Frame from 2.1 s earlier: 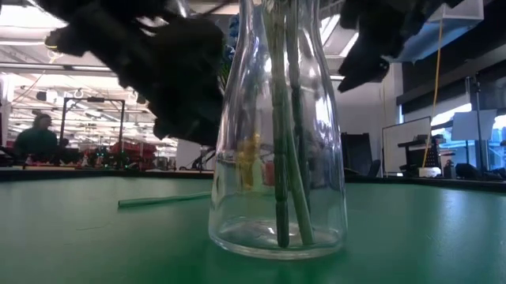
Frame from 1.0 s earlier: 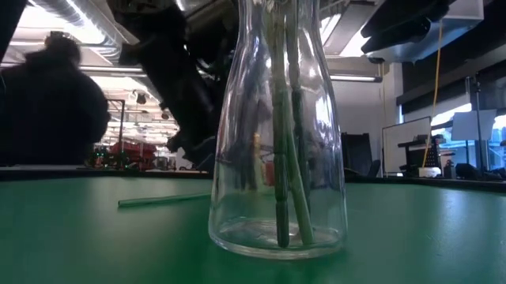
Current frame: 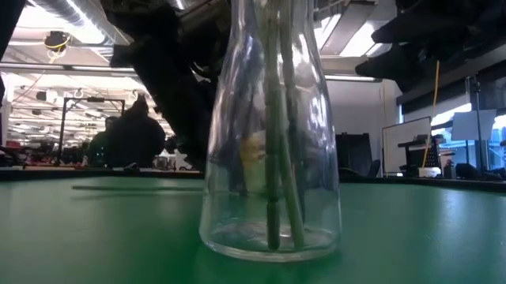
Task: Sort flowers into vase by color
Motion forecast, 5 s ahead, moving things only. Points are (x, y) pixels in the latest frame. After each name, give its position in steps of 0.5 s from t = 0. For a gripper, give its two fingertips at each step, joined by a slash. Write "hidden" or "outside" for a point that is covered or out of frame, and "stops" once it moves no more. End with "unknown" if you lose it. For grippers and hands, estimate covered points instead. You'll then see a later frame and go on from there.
flower with long green stem: (162, 189) (138, 95) (130, 40) hidden hidden hidden hidden hidden hidden hidden hidden
robot's left gripper: (233, 192)/(234, 192) (201, 101)/(201, 101) (181, 2)/(181, 2) outside outside outside outside outside outside outside outside
robot's right gripper: (372, 40)/(358, 71) outside/(366, 34) (388, 4)/(364, 41) (371, 17)/(353, 49) (371, 18)/(352, 51) (372, 18)/(352, 51) (372, 22)/(353, 54) (372, 22)/(353, 55) (372, 23)/(353, 56) (372, 13)/(352, 47) outside

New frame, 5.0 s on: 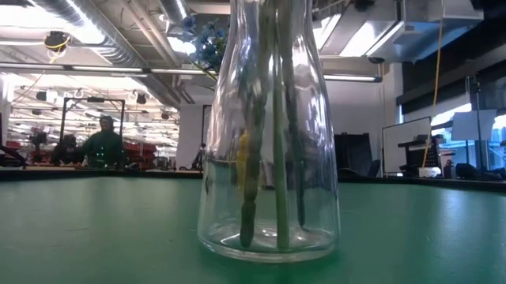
flower with long green stem: hidden (222, 13) (216, 24) hidden hidden hidden hidden hidden hidden (248, 58) (243, 96)
robot's left gripper: outside outside outside outside outside outside (194, 15)/outside (199, 17)/outside stops

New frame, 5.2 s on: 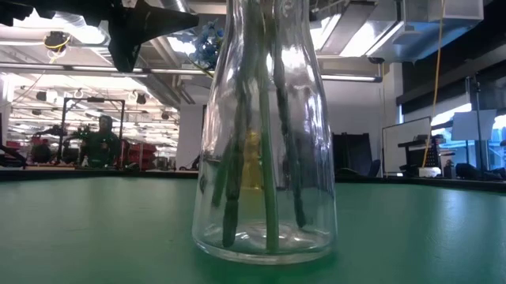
flower with long green stem: (241, 110) (238, 129) stops
robot's left gripper: (199, 18)/outside (200, 4)/outside (216, 7)/outside (189, 10)/(189, 9) (147, 45)/(147, 45) (144, 50)/(144, 50) (139, 70)/(139, 70) stops
robot's right gripper: outside outside outside (398, 27)/(395, 34) (410, 38)/(409, 39) (404, 62)/(404, 63) (406, 68)/(406, 68) stops

